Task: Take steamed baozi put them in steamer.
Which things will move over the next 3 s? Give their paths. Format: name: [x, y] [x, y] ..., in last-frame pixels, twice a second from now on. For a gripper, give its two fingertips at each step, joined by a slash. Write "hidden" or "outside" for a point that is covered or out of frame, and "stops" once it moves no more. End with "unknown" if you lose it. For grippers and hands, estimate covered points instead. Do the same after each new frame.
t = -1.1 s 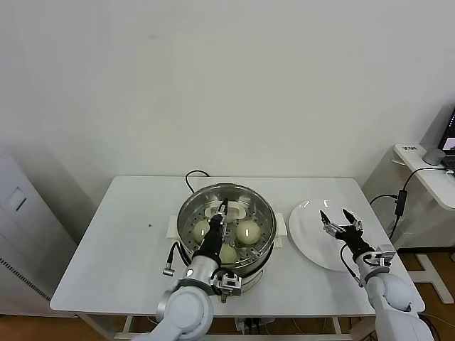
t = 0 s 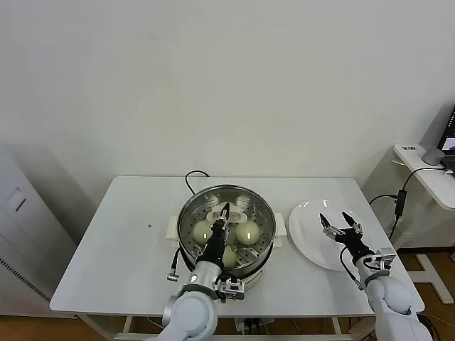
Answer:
robot's left gripper: [225, 205]/[225, 206] [219, 207]/[221, 217] [195, 184]/[216, 208] [114, 183]/[144, 187] [107, 217]/[133, 215] [112, 223]/[139, 221] [110, 224]/[137, 222]
robot's right gripper: [345, 214]/[324, 214] [345, 214]/[323, 214] [343, 213]/[322, 213] [348, 209]/[326, 209] [354, 209]/[330, 209] [354, 212]/[330, 213] [353, 214]/[329, 215]

